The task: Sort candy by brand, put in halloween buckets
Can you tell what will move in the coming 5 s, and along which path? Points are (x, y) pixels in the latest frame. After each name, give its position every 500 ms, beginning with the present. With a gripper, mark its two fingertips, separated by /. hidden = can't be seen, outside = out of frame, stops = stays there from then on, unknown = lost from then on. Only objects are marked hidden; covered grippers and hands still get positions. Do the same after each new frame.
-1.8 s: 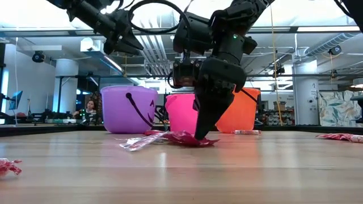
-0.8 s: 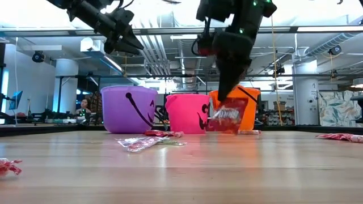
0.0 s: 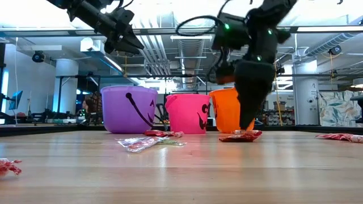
red Skittles packet: (238, 138) (233, 133) (231, 133) (226, 87) (218, 63) (207, 73) (196, 82) (189, 88) hidden hidden hidden
robot's left gripper: (140, 52)/(143, 48) (140, 52)/(143, 48) (140, 52)/(143, 48) (140, 50)/(144, 46) (140, 47)/(143, 43) (134, 55)/(138, 50) (132, 55)/(137, 52) (130, 57)/(135, 54) (132, 55)/(137, 52) (136, 48)/(141, 45) (135, 50)/(140, 47)
robot's right gripper: (244, 126)/(244, 129) (243, 147)/(244, 146) (235, 136)/(235, 136) (201, 58)/(203, 60) (232, 70)/(235, 71) (223, 78)/(225, 79) (190, 84)/(190, 86) (189, 89)/(191, 93) (202, 59)/(205, 64) (257, 44)/(260, 51) (263, 97)/(265, 101)

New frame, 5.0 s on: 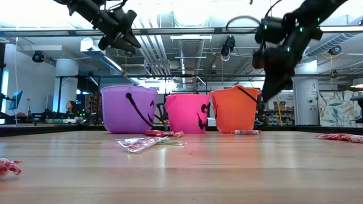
Smarties candy roll: (247, 132) (247, 132) (247, 132) (247, 132) (248, 132) (247, 124) (230, 86) (227, 72) hidden hidden hidden
robot's left gripper: (135, 50)/(140, 47) (134, 51)/(139, 47) (132, 54)/(137, 51) (132, 54)/(137, 51) (132, 54)/(137, 52) (133, 53)/(138, 50) (133, 53)/(138, 50) (133, 53)/(138, 50) (132, 53)/(137, 50) (133, 57)/(137, 52) (96, 61)/(94, 54)
robot's right gripper: (263, 97)/(265, 101) (271, 116)/(274, 119) (260, 124)/(263, 124) (256, 135)/(258, 135) (256, 137)/(257, 137) (253, 118)/(253, 119) (232, 59)/(232, 60) (227, 73)/(228, 73) (238, 83)/(239, 85) (232, 81)/(235, 85) (224, 68)/(228, 73)

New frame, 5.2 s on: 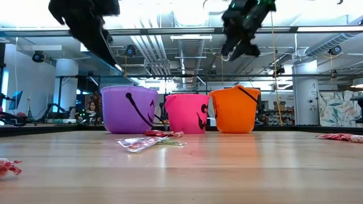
green candy in clear wrapper: (153, 141) (153, 141) (153, 141) (153, 141) (153, 141) (155, 139) (140, 104) (134, 75) (133, 82) hidden hidden
red candy cane in clear wrapper: (142, 144) (142, 144) (142, 144) (142, 144) (141, 144) (143, 144) (134, 145) stops
robot's left gripper: (115, 65)/(113, 62) (138, 90)/(134, 87) (144, 120)/(140, 119) (141, 131)/(131, 131) (145, 142)/(135, 142) (141, 151)/(139, 152) (132, 104)/(132, 104) (129, 74)/(129, 74) (124, 81)/(126, 80) (132, 62)/(135, 59) (125, 8)/(126, 3)
robot's right gripper: (226, 55)/(230, 60) (238, 39)/(242, 44) (243, 50)/(247, 56) (240, 44)/(244, 51) (239, 44)/(244, 51) (239, 44)/(244, 51) (239, 45)/(244, 51) (239, 45)/(244, 52) (239, 44)/(244, 51) (217, 37)/(226, 47) (188, 87)/(200, 91)

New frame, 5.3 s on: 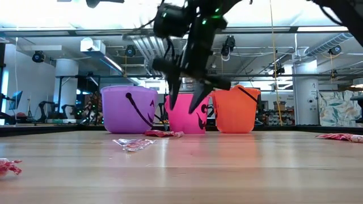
Smarties candy roll: (176, 134) (194, 110) (212, 86) (230, 62) hidden hidden hidden hidden hidden hidden hidden
Smarties candy roll: (6, 167) (6, 167) (6, 167) (6, 167) (6, 167) (6, 167) (6, 167) (6, 167) (6, 167) (6, 167) (20, 161)
robot's left gripper: (124, 1)/outside (126, 4)/outside (127, 4)/outside (131, 12)/(132, 7) (139, 20)/(142, 13) (41, 6)/outside outside outside outside outside outside
robot's right gripper: (176, 110)/(192, 113) (179, 140)/(190, 140) (196, 107)/(198, 107) (233, 64)/(234, 64) (237, 77)/(244, 77) (235, 52)/(241, 55) (235, 58)/(241, 61) (234, 58)/(240, 62) stops

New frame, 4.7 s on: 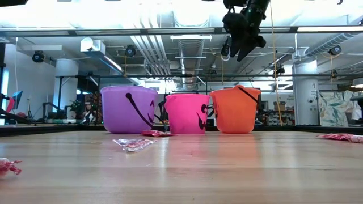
Smarties candy roll: (6, 167) (29, 157) (77, 145) (103, 140) stops
red Skittles packet: hidden (3, 160) (12, 150) (18, 143) (18, 143) (18, 143) (18, 143) (19, 140) (30, 125) (100, 47) (176, 57)
robot's left gripper: outside outside outside (66, 51)/(66, 51) (51, 91)/(46, 84) (33, 125)/(18, 119) (18, 153)/(4, 153) (22, 149)/(21, 149) (31, 124)/(31, 124) (109, 44)/(109, 44) (172, 55)/(172, 55)

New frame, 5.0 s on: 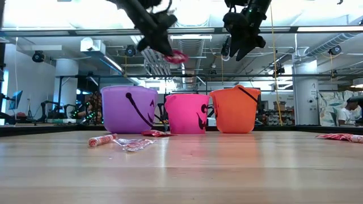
red Skittles packet: (176, 57) (184, 80) (183, 91) hidden hidden hidden hidden hidden hidden hidden hidden
Smarties candy roll: (357, 139) (357, 139) (357, 139) (357, 139) (357, 139) (357, 139) (357, 139) (347, 134) (294, 107) (241, 81) (222, 71)
robot's left gripper: (172, 55)/(172, 55) (182, 77)/(182, 77) (181, 84)/(183, 83) (183, 68)/(185, 66) (180, 21)/(183, 18) (154, 19)/(156, 16) (139, 7)/(141, 3) (139, 12)/(141, 7) (136, 14)/(138, 11) (141, 20)/(143, 16) (132, 40)/(135, 38)
robot's right gripper: (232, 57)/(237, 61) (230, 59)/(236, 62) (230, 59)/(236, 62) (248, 55)/(256, 62) (316, 75)/(324, 81) outside outside outside (238, 51)/(239, 52) (219, 68)/(219, 69) (223, 71)/(223, 71)

